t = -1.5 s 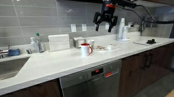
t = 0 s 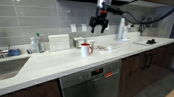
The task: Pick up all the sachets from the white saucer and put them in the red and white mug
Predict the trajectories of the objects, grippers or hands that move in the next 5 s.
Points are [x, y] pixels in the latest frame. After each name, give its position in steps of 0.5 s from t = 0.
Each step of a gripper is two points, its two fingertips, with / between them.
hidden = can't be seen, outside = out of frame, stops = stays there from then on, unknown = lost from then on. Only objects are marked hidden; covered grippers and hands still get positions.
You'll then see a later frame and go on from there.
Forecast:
gripper: [101, 33]/[93, 33] [100, 32]/[95, 34] [106, 33]/[102, 35] [108, 34]/[105, 35] [108, 35]/[104, 36] [106, 41]/[104, 42] [103, 44]/[101, 46] [101, 45]/[100, 47] [101, 47]/[100, 49] [100, 47]/[99, 49] [99, 48]/[99, 49]

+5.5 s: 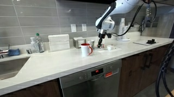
bunch of red and white sachets: [100, 47] [101, 41] [102, 36] [95, 35] [95, 35] [93, 37] [90, 38] [87, 39] [87, 40] [86, 41] [85, 40]
gripper: [99, 48]/[99, 48] [100, 44]/[100, 44] [100, 38]/[100, 38] [94, 37]/[94, 37] [94, 37]/[94, 37] [91, 39]/[91, 39] [88, 40]/[88, 40] [85, 41]/[85, 41] [84, 41]/[84, 41] [83, 42]/[83, 42] [82, 41]/[82, 41]

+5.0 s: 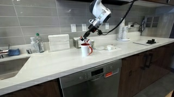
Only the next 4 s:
bunch of red and white sachets: [85, 40] [85, 42] [86, 43] [85, 44] [84, 44] stops
gripper: [82, 41]/[82, 41] [83, 43]/[83, 43] [83, 43]/[83, 43] [81, 43]/[81, 43] [81, 42]/[80, 43] [82, 40]/[80, 41] [84, 34]/[82, 34] [93, 28]/[90, 28] [103, 26]/[98, 27]

